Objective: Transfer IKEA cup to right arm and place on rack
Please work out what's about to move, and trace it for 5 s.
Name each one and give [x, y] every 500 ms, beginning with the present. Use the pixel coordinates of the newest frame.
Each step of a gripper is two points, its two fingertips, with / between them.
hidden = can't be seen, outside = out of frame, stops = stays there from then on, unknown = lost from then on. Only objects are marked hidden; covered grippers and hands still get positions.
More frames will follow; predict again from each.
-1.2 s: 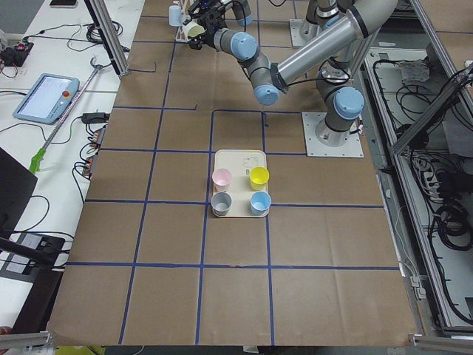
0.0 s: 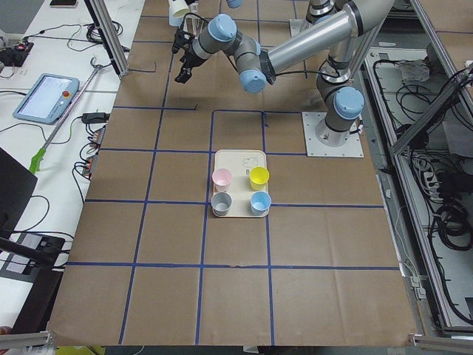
robot's left gripper: [177, 81]/[182, 62] [195, 81]/[196, 64] [216, 66]/[216, 50] [224, 62]/[224, 47] [221, 61]/[222, 46] [219, 61]/[220, 47] [217, 66]/[219, 51] stops
robot's right gripper: outside/[176, 7] outside outside outside outside outside outside outside outside outside outside

